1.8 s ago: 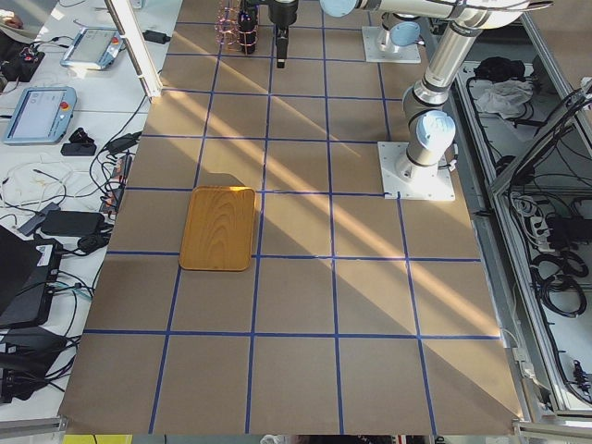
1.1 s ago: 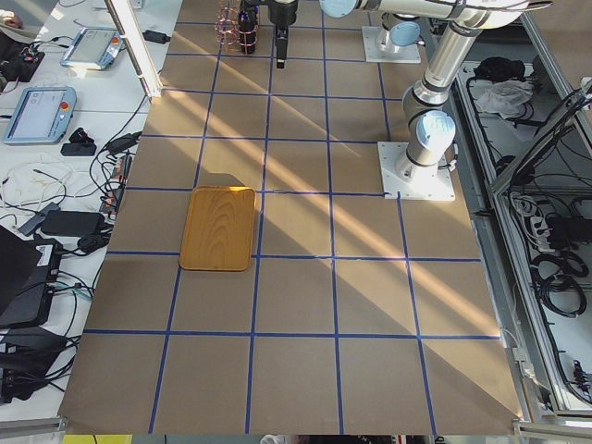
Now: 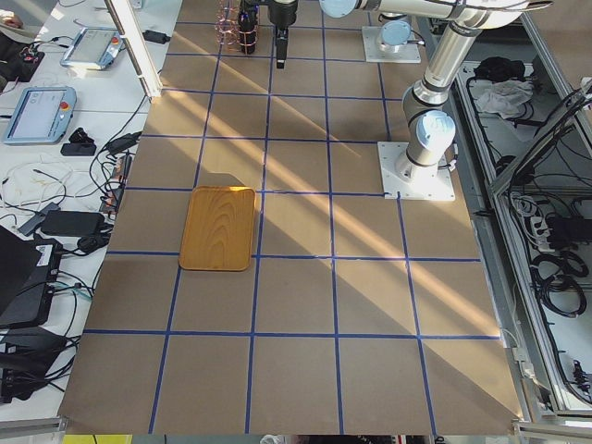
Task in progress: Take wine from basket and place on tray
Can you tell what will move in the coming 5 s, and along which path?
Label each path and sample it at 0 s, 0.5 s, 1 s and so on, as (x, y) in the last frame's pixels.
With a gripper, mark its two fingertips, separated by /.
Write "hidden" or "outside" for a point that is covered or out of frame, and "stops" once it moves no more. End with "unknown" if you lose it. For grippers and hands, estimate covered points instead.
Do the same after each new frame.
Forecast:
dark wine bottle: (248, 22) (248, 22) (248, 22) (248, 22) (248, 22) (248, 18) (247, 9) (250, 2) (263, 8) (271, 26) (274, 54)
robot's right gripper: outside outside outside outside outside outside outside outside outside outside (265, 29)/(267, 24)

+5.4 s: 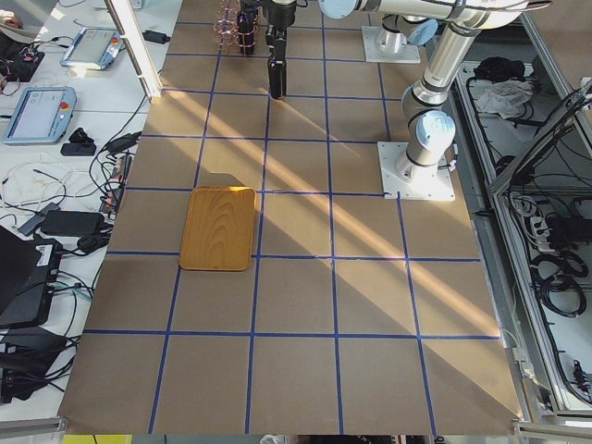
dark wine bottle: (277, 74) (275, 81) (275, 86) (274, 88) stops
robot's left gripper: (279, 70)/(278, 51) (278, 73)/(277, 54) (278, 74)/(277, 55) (279, 74)/(277, 55) (279, 75)/(277, 55) (280, 76)/(279, 56) (284, 78)/(282, 59) (282, 81)/(281, 61) (272, 67)/(271, 47) (270, 60)/(272, 41) (268, 65)/(272, 48)
robot's right gripper: (272, 50)/(273, 45) (272, 56)/(274, 51) (269, 63)/(271, 58) (269, 64)/(271, 59) (270, 66)/(272, 60) (269, 68)/(275, 53) (269, 52)/(274, 37) (271, 16)/(273, 1) outside outside outside

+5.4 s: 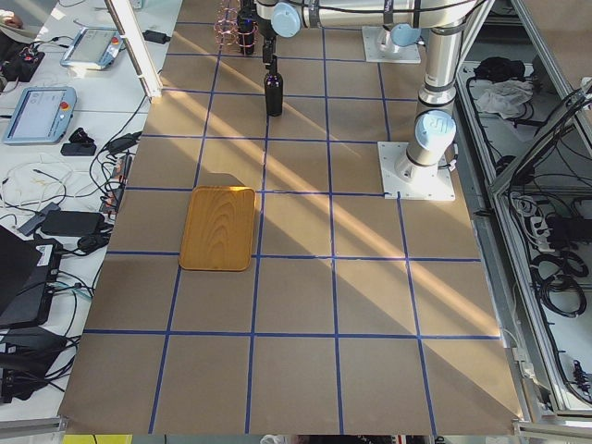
dark wine bottle: (274, 92) (274, 92) (274, 92) (273, 90) (262, 90) (248, 105) (237, 137) (226, 168) (219, 190) (212, 208) (210, 209)
robot's left gripper: (269, 70)/(273, 54) (270, 72)/(273, 59) (271, 73)/(273, 64) (272, 72)/(273, 66) (264, 68)/(265, 62) (243, 78)/(245, 71) (234, 116)/(235, 109) (223, 153)/(225, 144) (211, 181)/(214, 172) (208, 194)/(210, 185) (206, 196)/(209, 187)

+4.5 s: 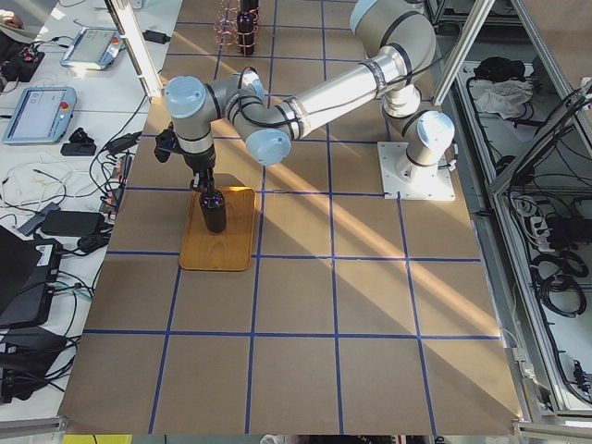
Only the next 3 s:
robot's left gripper: (208, 194)/(210, 185) (206, 196)/(209, 187) (205, 195)/(207, 186) (205, 196)/(208, 187) (206, 194)/(212, 175) (235, 154)/(238, 128) (261, 88)/(262, 66)

